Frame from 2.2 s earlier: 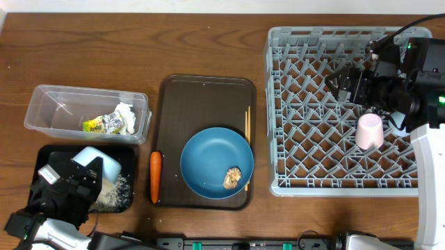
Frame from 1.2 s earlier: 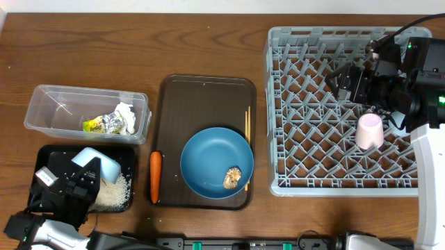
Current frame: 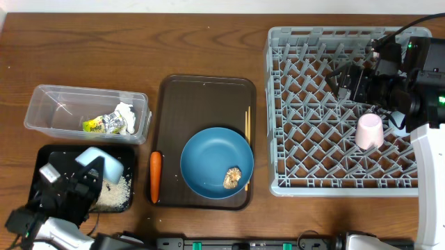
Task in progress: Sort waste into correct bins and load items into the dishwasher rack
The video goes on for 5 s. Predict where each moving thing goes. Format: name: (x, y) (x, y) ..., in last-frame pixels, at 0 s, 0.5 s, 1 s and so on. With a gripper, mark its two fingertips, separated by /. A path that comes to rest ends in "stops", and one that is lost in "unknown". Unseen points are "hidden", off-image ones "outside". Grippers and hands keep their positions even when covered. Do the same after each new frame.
light blue bowl: (99, 165) (173, 115) (243, 78) (289, 86) (297, 92) (305, 97) (305, 105) (298, 115) (292, 124) stops
robot's left gripper: (101, 158)/(101, 157) (153, 103)/(153, 103) (261, 89)/(262, 90) (304, 95)/(305, 95) (314, 100)/(314, 100) (319, 107)/(320, 107) (302, 93)/(310, 101) (261, 77)/(267, 82) (235, 87)/(244, 89) (192, 136)/(210, 137) (192, 152)/(207, 154)
robot's right gripper: (328, 77)/(358, 83) (329, 74)/(359, 81) (349, 71)/(379, 85) (365, 74)/(393, 93) (364, 77)/(392, 95) (363, 79)/(392, 98) stops

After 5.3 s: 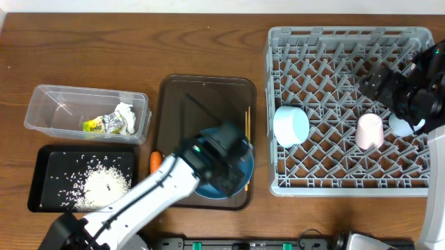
dark blue plate: (217, 162) (213, 161) (207, 155) (196, 133) (135, 133) (59, 151) (71, 142) (89, 145) (80, 150) (71, 164) (69, 153)
brown food scrap: hidden hidden hidden (187, 141) (148, 145) hidden (91, 163) (106, 161) hidden hidden hidden
robot's left gripper: (224, 174)/(240, 187) (225, 189)/(236, 201) (228, 182)/(228, 183) (231, 146)/(232, 146) (185, 132)/(185, 132) (106, 128)/(107, 128) (91, 121)/(91, 120) (109, 123)/(110, 123) (93, 126)/(94, 126) (75, 129)/(76, 128) (82, 125)/(83, 124)

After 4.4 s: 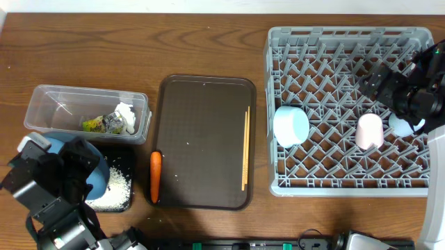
dark blue plate: (72, 167) (68, 153) (72, 153) (76, 154) (75, 151) (74, 148) (74, 145) (84, 145) (75, 128) (62, 125) (97, 115)
brown food scrap: hidden hidden hidden (92, 172) (90, 170) (89, 167) (88, 165) hidden hidden (81, 184) hidden
robot's left gripper: (79, 137)/(79, 136) (81, 127)/(82, 127) (98, 108)/(99, 108) (89, 129)/(89, 129) (83, 112)/(84, 111) (81, 116)/(82, 115) (78, 125)/(78, 125) (95, 133)/(96, 133) (79, 116)/(79, 116) (65, 113)/(65, 113) (81, 107)/(81, 107)

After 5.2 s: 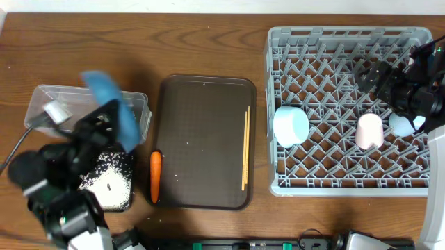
dark blue plate: (111, 111) (206, 60) (275, 40) (290, 47) (303, 51) (303, 50) (309, 53) (320, 52) (323, 53) (326, 56) (318, 59)
robot's left gripper: (118, 100)/(119, 100) (211, 72)/(211, 72) (276, 43)/(276, 44) (293, 40)/(293, 40) (306, 45)/(306, 45) (306, 42)/(306, 42) (312, 44)/(312, 44) (325, 45)/(325, 45) (326, 43)/(327, 43) (335, 49)/(336, 49) (312, 43)/(323, 40)
robot's right gripper: (358, 75)/(388, 94) (357, 77)/(387, 96) (366, 82)/(394, 103) (365, 83)/(394, 104) (365, 84)/(394, 105) (365, 84)/(394, 106) (365, 85)/(394, 106) (364, 86)/(393, 107) (364, 86)/(393, 108) stops

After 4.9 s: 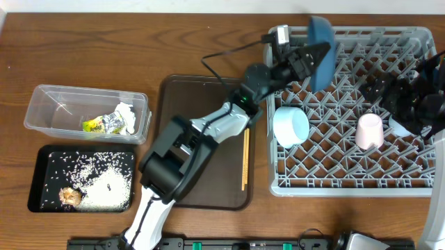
dark blue plate: (322, 54) (303, 72) (291, 72) stops
orange carrot: hidden hidden (156, 176) (156, 176) (156, 176) (156, 176) (162, 174) (148, 177) (106, 179) (97, 190) (95, 191)
robot's left gripper: (319, 44)/(327, 43) (290, 44)/(304, 40) (245, 59)/(258, 48) (194, 92)/(223, 85) (151, 151)/(186, 149) (153, 173)/(170, 170) (160, 175)/(167, 174) (149, 177)/(156, 174) (99, 176)/(103, 170) (82, 191)/(91, 173) (95, 164)/(112, 148)
robot's right gripper: (363, 89)/(392, 110) (363, 89)/(392, 111) (364, 88)/(393, 110) (347, 87)/(379, 101) (334, 81)/(367, 91) (334, 79)/(367, 89) (334, 79)/(367, 89) (334, 79)/(367, 89) (334, 80)/(367, 90) (334, 82)/(367, 92) (316, 86)/(348, 91)

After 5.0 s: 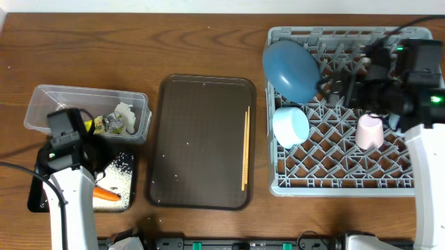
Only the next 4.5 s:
wooden chopstick: (245, 151) (245, 151) (245, 151) (237, 152) (235, 149) (241, 121) (320, 93) (335, 109) hidden (339, 119)
robot's left gripper: (95, 164)/(112, 148) (126, 130)/(148, 126) (118, 127)/(154, 123) stops
robot's right gripper: (316, 86)/(348, 91) (249, 113)/(269, 109) (235, 140)/(246, 140) (233, 145)/(241, 145) (235, 144)/(235, 144) (236, 113)/(236, 113) (347, 82)/(347, 82) (352, 87)/(357, 87) (290, 84)/(304, 81) (225, 131)/(239, 130)

